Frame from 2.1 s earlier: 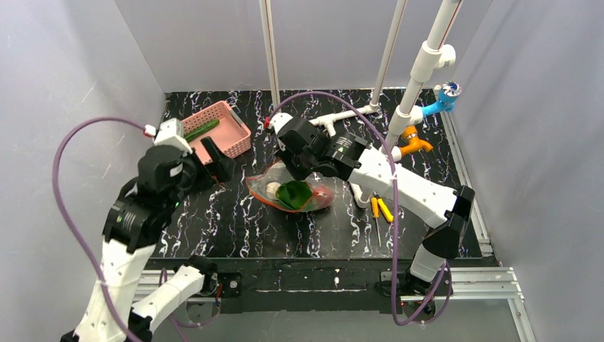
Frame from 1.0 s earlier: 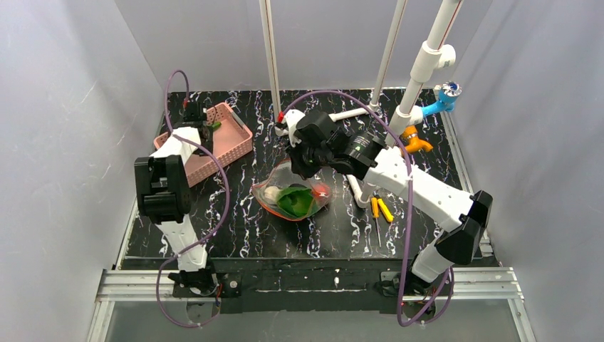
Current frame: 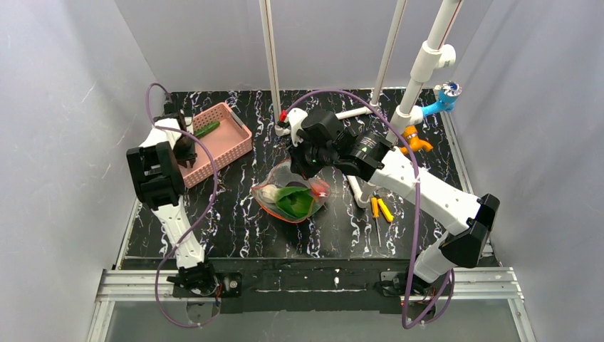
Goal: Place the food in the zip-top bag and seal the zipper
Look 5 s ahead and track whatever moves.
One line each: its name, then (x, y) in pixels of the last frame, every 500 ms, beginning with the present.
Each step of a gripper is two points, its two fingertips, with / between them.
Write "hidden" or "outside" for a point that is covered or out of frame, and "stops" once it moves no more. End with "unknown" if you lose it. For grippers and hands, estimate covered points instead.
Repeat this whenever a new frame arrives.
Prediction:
green cucumber: (197, 134) (194, 136) (191, 136) (191, 128) (196, 124) (196, 121) (212, 143) (237, 169) (255, 184) (256, 189) (257, 191)
clear zip-top bag with orange zipper: (290, 192) (289, 194) (289, 196) (287, 196) (287, 196) (287, 192) (285, 175) (268, 158) (257, 172) (253, 178) (253, 183)
green and white bok choy: (290, 200) (288, 202) (287, 204) (286, 206) (286, 206) (286, 203) (282, 184) (267, 163) (260, 176) (255, 183) (255, 189)
red tomato: (319, 190) (318, 192) (316, 194) (312, 195) (312, 195) (313, 192) (312, 178) (295, 154) hidden hidden hidden
robot's left gripper: (189, 165)/(192, 165) (168, 149)/(184, 148) (163, 156)/(175, 157) (171, 158)/(175, 159) (186, 159)/(190, 159) (194, 155)/(197, 153) (241, 182)/(243, 180) (262, 217)/(263, 214) (270, 223)/(271, 220) (271, 226)/(271, 222) (273, 221)/(273, 217)
robot's right gripper: (292, 168)/(292, 168) (289, 171)/(289, 171) (288, 172)/(288, 172) (288, 172)/(288, 172) (287, 173)/(287, 173) (288, 171)/(288, 171) (284, 140)/(284, 140) (265, 118)/(265, 118) (251, 127)/(251, 127) (246, 117)/(246, 117) (249, 141)/(249, 141)

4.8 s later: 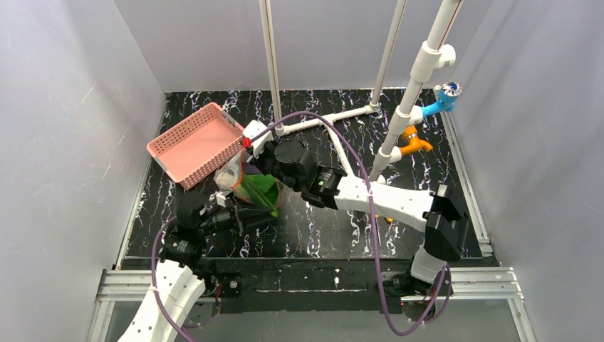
green cucumber: (257, 193) (258, 189) (261, 186) (267, 201) (280, 188) (279, 188) (278, 187) (278, 191) (273, 192) stops
clear zip-top bag with orange zipper: (250, 182) (256, 185) (266, 188) (273, 200) (283, 192) (282, 193) (283, 192) (280, 199) (275, 200) (271, 200) (269, 200)
green and white bok choy: (253, 187) (258, 193) (266, 196) (273, 214) (286, 203) (284, 205) (282, 204) (281, 208) (275, 206) (271, 205) (269, 205)
red tomato: hidden hidden hidden (297, 205) (308, 181) (307, 186) (305, 191) (304, 210) (301, 214) (297, 212) (295, 211)
robot's left gripper: (272, 217)/(272, 213) (263, 196)/(261, 192) (258, 200)/(251, 181) (238, 202)/(245, 196) (244, 222)/(253, 213) (256, 208)/(262, 200) (264, 198)/(264, 198) (254, 194)/(254, 194) (247, 191)/(247, 191) stops
robot's right gripper: (250, 145)/(250, 145) (250, 154)/(250, 154) (257, 155)/(257, 155) (273, 171)/(273, 171) (276, 171)/(276, 171) (273, 172)/(273, 172) (279, 173)/(279, 173) (287, 184)/(287, 184) (278, 201)/(281, 195) (290, 218)/(296, 195) (294, 217)/(301, 188)

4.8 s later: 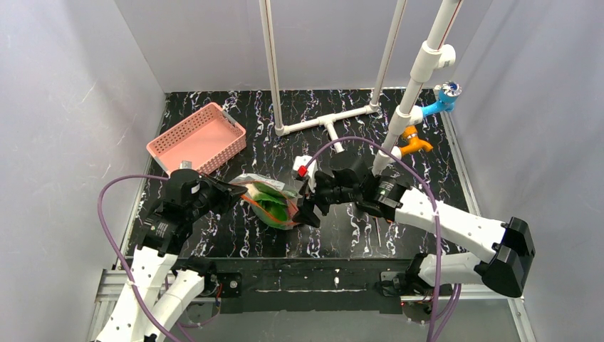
clear zip-top bag with orange zipper: (269, 200) (269, 199) (270, 198) (268, 199) (267, 201) (276, 201) (279, 202) (277, 205) (276, 207) (275, 210) (276, 215)
green and white bok choy: (270, 205) (268, 205) (267, 205) (265, 206) (265, 209) (272, 209) (275, 210) (276, 211) (277, 212) (277, 216) (277, 223)
red tomato: (295, 211) (295, 212) (295, 214) (295, 215) (295, 216) (304, 218) (308, 219) (310, 218) (311, 217) (312, 218) (314, 223)
robot's left gripper: (246, 189)/(246, 189) (246, 189)/(246, 189) (245, 189)/(245, 189) (243, 190)/(243, 190) (231, 196)/(236, 189) (248, 170)/(262, 187) (293, 179)/(291, 214) (292, 182)/(290, 211) (290, 198)/(290, 198) (287, 205)/(287, 205) (289, 198)/(289, 213)
robot's right gripper: (292, 218)/(298, 193) (296, 217)/(303, 188) (299, 212)/(309, 183) (293, 209)/(296, 193) (295, 197)/(295, 195) (291, 197)/(291, 195) (295, 197)/(295, 196) (297, 195)/(297, 193) (301, 201)/(304, 182) (305, 204)/(308, 189) (304, 200)/(304, 200)

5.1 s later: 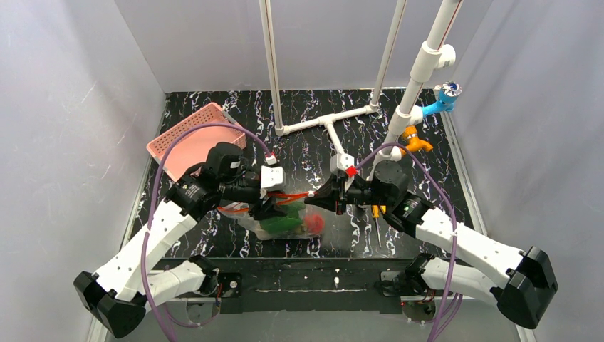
robot's left gripper: (288, 200)/(288, 213) (310, 186)/(310, 203) (313, 186)/(313, 201) (315, 194)/(315, 197) (308, 191)/(308, 195) (304, 189)/(303, 202) (310, 187)/(311, 196) (314, 191)/(314, 196) (314, 195)/(314, 197) (313, 196)/(313, 198) (310, 195)/(310, 195)

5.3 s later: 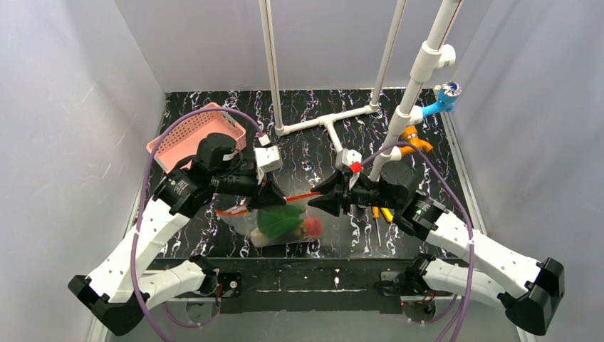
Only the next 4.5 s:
green cucumber: hidden hidden hidden hidden hidden hidden (303, 231) (301, 228) (295, 210) (294, 208)
clear zip-top bag with orange zipper: (274, 220) (275, 224) (275, 224) (279, 220) (295, 206) (296, 206) (296, 201) (292, 192) (290, 180) (290, 179)
green and white bok choy: (276, 223) (278, 228) (278, 227) (281, 221) (295, 207) (298, 207) (297, 199) (292, 191) (286, 178) (285, 177)
red tomato: (311, 227) (312, 225) (312, 225) (314, 221) (324, 202) (327, 208) (329, 213) (328, 206) (322, 194) (322, 193)
purple eggplant: (290, 235) (291, 238) (291, 238) (294, 231) (308, 216) (309, 219) (308, 217) (306, 208) (302, 190) (301, 188)
robot's left gripper: (286, 201)/(286, 201) (289, 201)/(289, 201) (289, 202)/(289, 203) (283, 198)/(283, 199) (257, 208)/(257, 209) (250, 209)/(251, 209) (232, 199)/(246, 219) (198, 185)/(225, 204) (199, 183)/(225, 188) (173, 183)/(197, 185)
robot's right gripper: (307, 203)/(310, 190) (299, 212)/(300, 189) (290, 207)/(290, 195) (298, 191)/(298, 191) (316, 171)/(316, 171) (313, 174)/(313, 174) (315, 165)/(315, 165) (302, 146)/(303, 146) (294, 152)/(313, 137) (360, 151)/(389, 128)

